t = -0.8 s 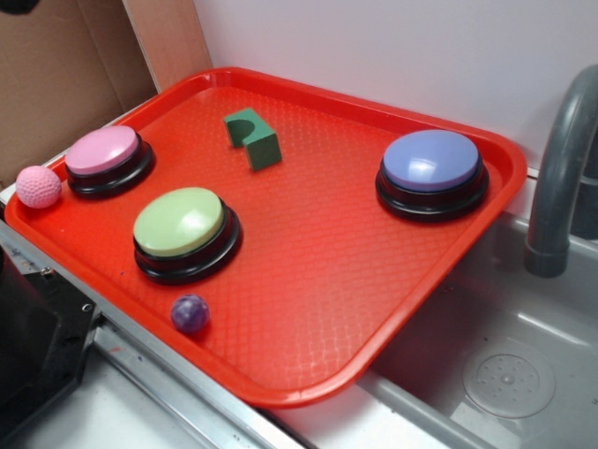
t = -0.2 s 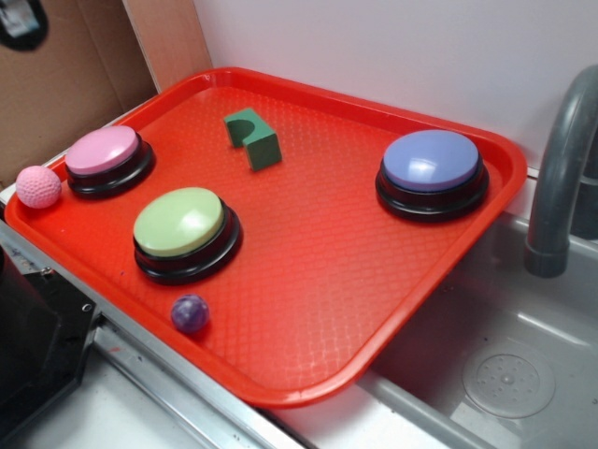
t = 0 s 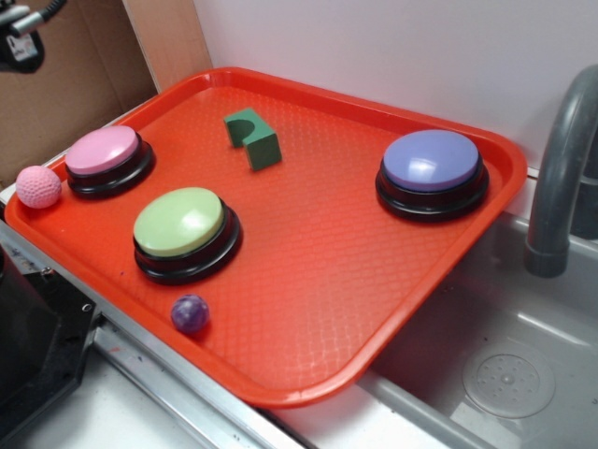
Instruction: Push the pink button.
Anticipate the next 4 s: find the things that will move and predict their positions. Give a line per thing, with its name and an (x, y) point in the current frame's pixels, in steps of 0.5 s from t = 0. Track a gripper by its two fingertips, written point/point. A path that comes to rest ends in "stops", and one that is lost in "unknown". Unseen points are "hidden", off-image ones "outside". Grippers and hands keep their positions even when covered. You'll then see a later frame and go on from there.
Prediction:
robot's right gripper: outside/(35, 72) outside/(24, 89) outside/(38, 104) (65, 117)/(115, 128) (92, 134)/(142, 143) (55, 102)/(103, 112) (30, 70)/(80, 80) (34, 57)/(83, 67) (38, 49)/(88, 61)

